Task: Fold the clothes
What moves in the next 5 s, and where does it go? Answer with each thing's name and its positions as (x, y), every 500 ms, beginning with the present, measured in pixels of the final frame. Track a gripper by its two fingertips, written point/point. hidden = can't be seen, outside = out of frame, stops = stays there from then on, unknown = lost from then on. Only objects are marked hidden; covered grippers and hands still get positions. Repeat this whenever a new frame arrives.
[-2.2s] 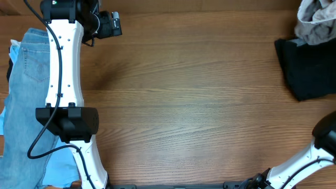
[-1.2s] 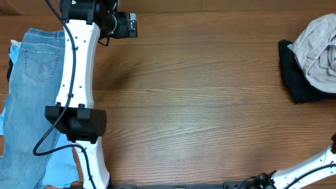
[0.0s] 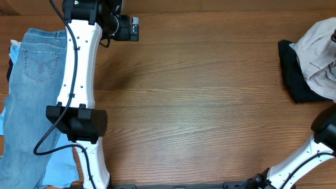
beige shorts: (327, 59) (327, 59) (327, 59) (331, 67) (332, 69) (323, 64) (311, 58) (299, 52) (297, 50) (297, 49) (297, 45)
folded black garment: (311, 70) (311, 70) (311, 70) (311, 71) (311, 71) (302, 68) (292, 63) (281, 59) (279, 58) (279, 56) (280, 48)
robot's left gripper: (111, 36)/(138, 35) (111, 36)/(138, 35) (111, 36)/(138, 35) (111, 36)/(138, 35) (111, 37)/(138, 38) (111, 37)/(138, 37) (113, 33)/(139, 35) (121, 41)/(145, 43) stops
robot's right gripper: outside outside outside outside outside outside (319, 45)/outside (296, 32)/(316, 42) (292, 24)/(314, 37) (278, 60)/(281, 62) (272, 48)/(273, 48)

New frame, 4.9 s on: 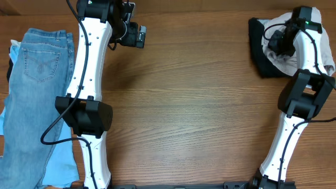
robot's left gripper: (118, 41)/(144, 43) (117, 42)/(143, 45) (117, 42)/(143, 45) (117, 42)/(143, 45) (117, 42)/(143, 44) (117, 42)/(143, 44) (117, 42)/(143, 44) (39, 62)/(91, 69) (100, 91)/(128, 92) (99, 115)/(125, 114) (88, 112)/(115, 110)
robot's right gripper: (273, 48)/(274, 48) (274, 17)/(298, 28) (202, 22)/(225, 34) outside/(282, 3) (245, 91)/(270, 92) (242, 105)/(266, 105) stops

